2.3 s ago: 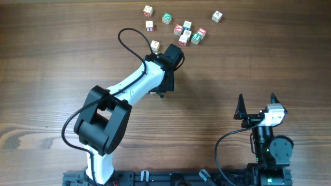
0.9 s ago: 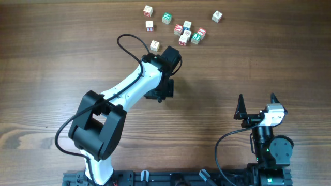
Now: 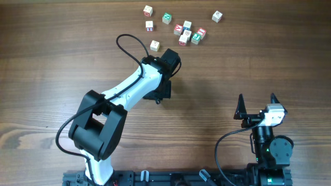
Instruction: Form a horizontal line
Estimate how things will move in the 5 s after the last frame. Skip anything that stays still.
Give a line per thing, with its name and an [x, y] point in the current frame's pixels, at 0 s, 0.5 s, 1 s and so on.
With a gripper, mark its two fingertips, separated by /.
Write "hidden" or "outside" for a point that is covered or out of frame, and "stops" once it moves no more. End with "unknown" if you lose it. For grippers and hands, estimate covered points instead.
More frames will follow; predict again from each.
robot's left gripper: [156, 97]/[156, 97] [155, 97]/[155, 97] [154, 96]/[154, 96] [154, 96]/[154, 96] [152, 94]/[152, 94] [159, 98]/[159, 98] [166, 84]/[166, 84] [156, 85]/[157, 85] [163, 78]/[163, 78] [96, 52]/[96, 52] [64, 73]/[82, 56]

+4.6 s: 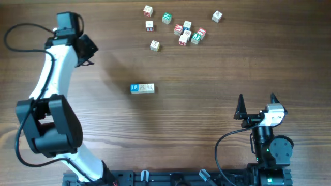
robot's left gripper: [89, 54]/[89, 54] [64, 73]/[82, 56] stops
robot's right gripper: [241, 95]/[271, 94] [241, 95]/[271, 94] [241, 95]/[271, 94] [241, 95]/[271, 94] [241, 93]/[272, 91] [252, 43]/[285, 40] outside [194, 16]/[207, 18] [197, 32]/[209, 36] [197, 28]/[208, 31] [199, 28]/[209, 31]

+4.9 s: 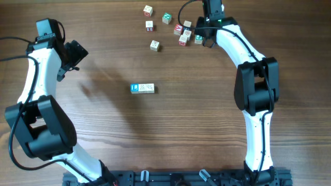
red letter I block: hidden hidden hidden [176, 58] [164, 81] [162, 83] stops
robot's right gripper: [199, 27]/[209, 30] [201, 31]/[207, 32] [207, 19]/[214, 20] [173, 56]/[180, 56] [161, 78]/[167, 78] [156, 76]/[167, 74] [160, 65]/[160, 65] [165, 64]/[165, 64] [167, 68]/[167, 68] [164, 69]/[164, 69] [161, 66]/[162, 66]

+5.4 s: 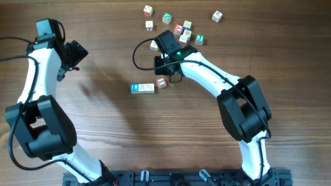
red letter I block: [161, 83] [161, 85] [161, 86] [161, 88] [161, 88] [161, 88] [161, 88] [161, 88] [158, 88] stops
robot's right gripper: [161, 68]/[161, 68] [162, 78]/[162, 78] [163, 75]/[164, 75] [164, 81]/[165, 81] [162, 79]/[164, 80] [160, 79]/[162, 79] [174, 85]/[174, 85] [168, 85]/[168, 86] [163, 85]/[163, 85] [163, 89]/[163, 89] [174, 37]/[195, 38]

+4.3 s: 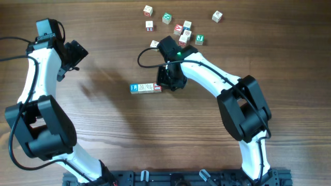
robot's right gripper: [163, 87]/[163, 87] [169, 81]/[173, 81] outside [182, 24]/[196, 25] [183, 31]/[196, 32] [163, 41]/[177, 44] [168, 43]/[186, 46] [175, 33]/[195, 37] [185, 31]/[196, 34] [185, 34]/[195, 37] [187, 33]/[192, 34]

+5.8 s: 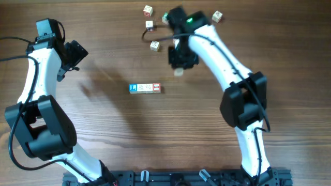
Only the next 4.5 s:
white picture block: [178, 71] [171, 86] [169, 87] [169, 87] [169, 87] [168, 88] [167, 88] [165, 88] stops
robot's right gripper: [175, 69]/[181, 69] [167, 84]/[173, 84] [162, 84]/[178, 83] [166, 77]/[189, 77] [180, 82]/[180, 82] [176, 84]/[176, 84] [172, 89]/[173, 89] [170, 88]/[171, 88] [184, 79]/[185, 79] [194, 57]/[217, 58]

